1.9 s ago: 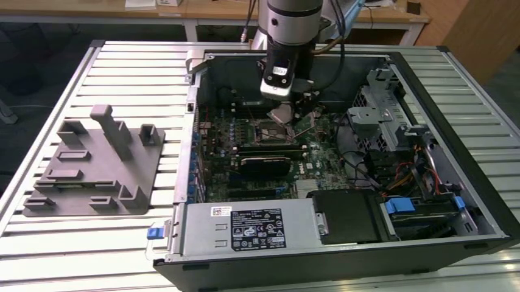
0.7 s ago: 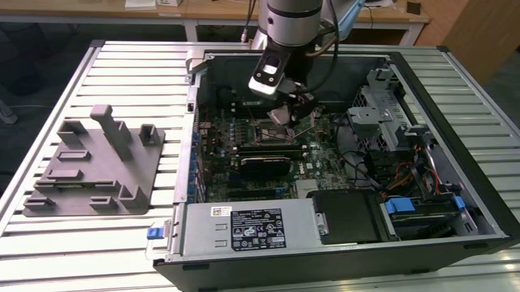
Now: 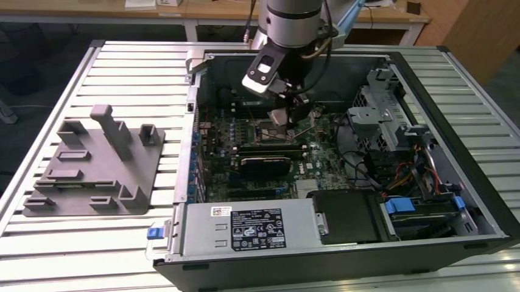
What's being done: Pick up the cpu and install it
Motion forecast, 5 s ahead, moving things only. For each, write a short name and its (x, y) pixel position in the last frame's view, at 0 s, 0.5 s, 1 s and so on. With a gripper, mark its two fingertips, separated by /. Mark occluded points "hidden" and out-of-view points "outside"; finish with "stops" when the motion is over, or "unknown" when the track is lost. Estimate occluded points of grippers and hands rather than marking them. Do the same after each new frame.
gripper: (290, 127)/(280, 112) (289, 128)/(281, 113) (287, 130)/(282, 114) (286, 131)/(282, 115) (286, 131)/(282, 116) (285, 131)/(281, 116) stops

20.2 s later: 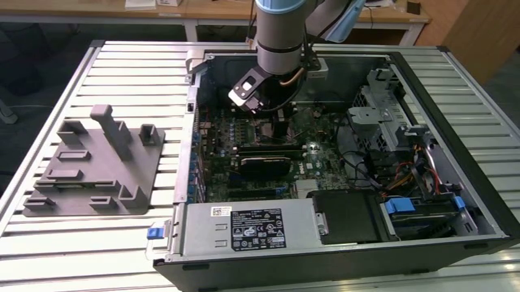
gripper: (276, 140)/(274, 123) (276, 139)/(274, 123) (277, 137)/(274, 121) (277, 136)/(274, 120) (277, 136)/(274, 120) (277, 135)/(274, 121) (276, 132)/(275, 125) stops

